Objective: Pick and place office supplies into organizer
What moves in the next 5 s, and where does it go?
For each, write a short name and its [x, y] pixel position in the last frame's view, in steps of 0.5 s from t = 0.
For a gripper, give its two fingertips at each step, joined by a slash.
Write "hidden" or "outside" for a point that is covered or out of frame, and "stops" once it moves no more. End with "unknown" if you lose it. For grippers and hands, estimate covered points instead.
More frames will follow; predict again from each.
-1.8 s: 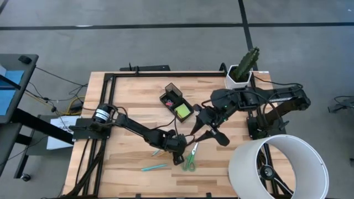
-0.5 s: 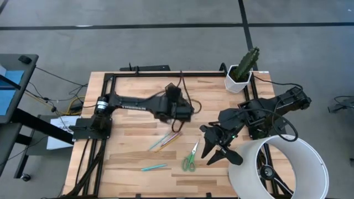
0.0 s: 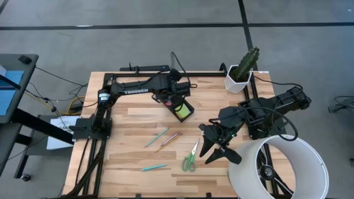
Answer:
robot's left gripper: [166, 83]/[166, 83] [168, 85]/[168, 85] [170, 88]/[169, 90] [165, 95]/[163, 100] [154, 95]/[156, 100] [149, 119]/[151, 123] [149, 129]/[151, 132] [149, 133]/[151, 137] [150, 136]/[152, 140] [148, 137]/[150, 141] [149, 136]/[150, 137]
robot's right gripper: [205, 163]/[200, 157] [204, 162]/[200, 156] [205, 162]/[200, 156] [205, 162]/[200, 157] [204, 162]/[199, 156] [200, 156]/[195, 151] [195, 149]/[190, 144] stops

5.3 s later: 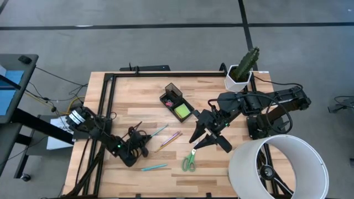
light teal pen: [156, 133] [156, 115] [155, 97] hidden hidden hidden hidden hidden hidden hidden hidden
robot's left gripper: [150, 136]/[150, 136] [156, 128]/[156, 128] [147, 97]/[147, 98] [157, 86]/[157, 87] [165, 88]/[164, 88] [167, 89]/[167, 90] [170, 88]/[170, 89] [173, 89]/[172, 90] [173, 90]/[172, 90] [172, 90]/[171, 92] [174, 88]/[172, 92]
robot's right gripper: [194, 149]/[190, 143] [194, 149]/[190, 143] [194, 149]/[190, 144] [189, 151]/[186, 146] [187, 152]/[184, 147] [188, 152]/[184, 147] [189, 152]/[186, 147] [188, 150]/[185, 145] [184, 141]/[182, 136] [181, 133]/[179, 128] [181, 132]/[179, 127]

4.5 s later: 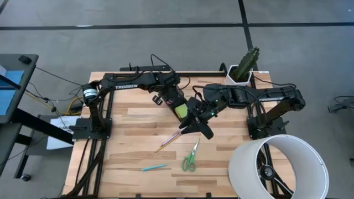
robot's left gripper: [172, 90]/[171, 92] [174, 88]/[172, 92] [174, 97]/[172, 101] [179, 122]/[178, 127] [178, 121]/[179, 126] [167, 116]/[168, 121] [164, 127]/[166, 131] [169, 133]/[170, 138] [171, 132]/[174, 139] [171, 134]/[174, 140] [172, 135]/[174, 141]
robot's right gripper: [181, 133]/[179, 128] [181, 132]/[179, 127] [181, 132]/[179, 127] [180, 132]/[179, 128] [190, 151]/[186, 146] [194, 155]/[187, 150] [189, 146]/[183, 141] [183, 138]/[178, 133] stops

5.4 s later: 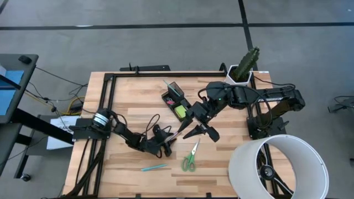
lilac pen: [170, 139] [171, 139] [173, 140] [169, 131] [171, 104] [172, 92] [174, 80] [173, 76] [170, 79] hidden hidden
yellow pencil: [169, 143] [169, 143] [169, 143] hidden [159, 137] [155, 134] [151, 130] stops
robot's left gripper: [174, 135]/[176, 140] [174, 137]/[177, 141] [176, 140]/[177, 141] [175, 131]/[175, 132] [171, 101]/[172, 101] [180, 84]/[181, 84] [179, 76]/[179, 76] [182, 78]/[182, 78] [175, 82]/[175, 83] [172, 82]/[171, 83] [174, 87]/[173, 87]

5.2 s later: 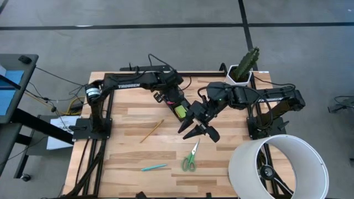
yellow pencil: [152, 131] [152, 131] [152, 131] [152, 131] [152, 131] [152, 131] [152, 131] [150, 130] [147, 129] [144, 123] [148, 117]
robot's left gripper: [174, 89]/[174, 90] [179, 92]/[176, 94] [181, 92]/[179, 95] [153, 100]/[152, 101] [134, 110]/[134, 110] [142, 124]/[142, 125] [141, 129]/[143, 131] [145, 131]/[146, 132] [150, 136]/[151, 138] [148, 126]/[150, 129] [152, 116]/[153, 118]
robot's right gripper: [183, 139]/[178, 133] [183, 139]/[179, 133] [183, 139]/[179, 134] [190, 154]/[184, 149] [185, 149]/[181, 144] [181, 140]/[177, 134] [180, 138]/[176, 132] [179, 136]/[176, 130] [179, 136]/[176, 130] [179, 138]/[175, 133] [172, 140]/[169, 134]

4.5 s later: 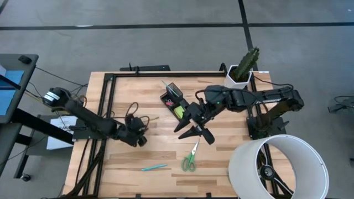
yellow pencil: [144, 123] [148, 117] [152, 112] [157, 106] hidden hidden hidden hidden [170, 109] [176, 122] [177, 127]
robot's left gripper: [148, 126]/[150, 129] [152, 116]/[153, 118] [159, 114]/[159, 116] [159, 116]/[159, 118] [157, 118]/[158, 119] [160, 117]/[160, 117] [172, 99]/[172, 99] [177, 78]/[177, 78] [175, 107]/[174, 110] [169, 132]/[167, 137] [169, 132]/[166, 137]
robot's right gripper: [179, 138]/[175, 133] [172, 140]/[169, 134] [172, 144]/[168, 138] [173, 145]/[169, 139] [174, 147]/[170, 141] [176, 150]/[172, 144] [177, 151]/[173, 146] [180, 158]/[176, 152] [179, 153]/[174, 148] [181, 156]/[176, 150] [178, 150]/[174, 145]

